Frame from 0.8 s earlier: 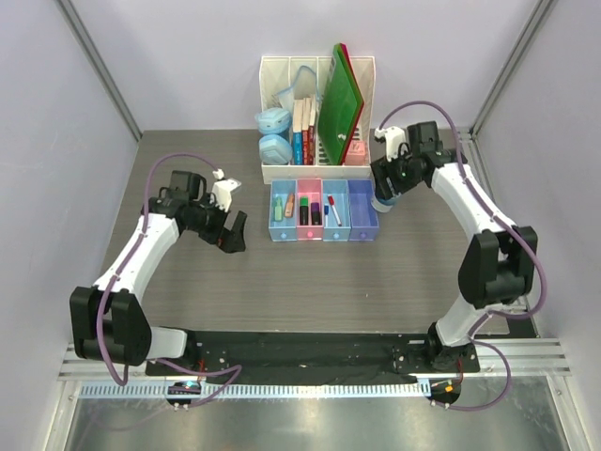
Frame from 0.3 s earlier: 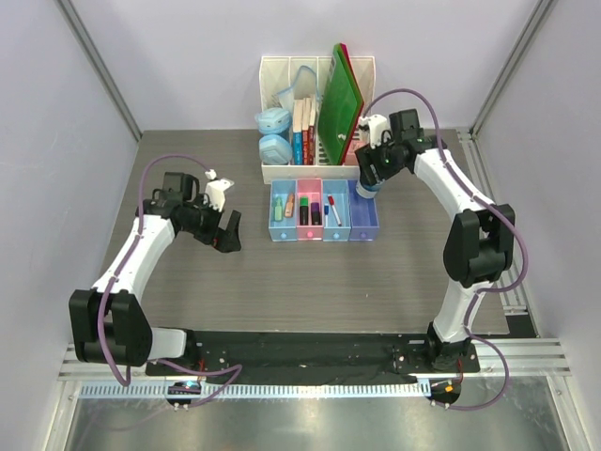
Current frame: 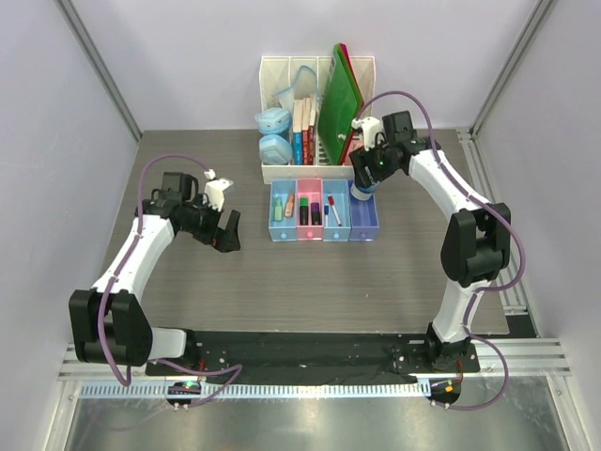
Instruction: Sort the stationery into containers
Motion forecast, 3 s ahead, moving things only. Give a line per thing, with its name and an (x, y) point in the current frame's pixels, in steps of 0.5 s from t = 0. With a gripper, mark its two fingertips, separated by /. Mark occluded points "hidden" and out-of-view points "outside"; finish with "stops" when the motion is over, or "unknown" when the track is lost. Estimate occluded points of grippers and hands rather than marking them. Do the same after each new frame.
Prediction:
robot's left gripper: (216, 234)/(239, 246) (217, 234)/(240, 246) (217, 234)/(240, 246) (217, 234)/(240, 246) (216, 233)/(239, 244) (185, 212)/(218, 217) (180, 215)/(214, 220)
robot's right gripper: (358, 183)/(375, 173) (353, 197)/(369, 187) (352, 198)/(368, 187) (353, 196)/(371, 183) (376, 189)/(405, 172) (415, 217)/(453, 208) (418, 223)/(456, 218)

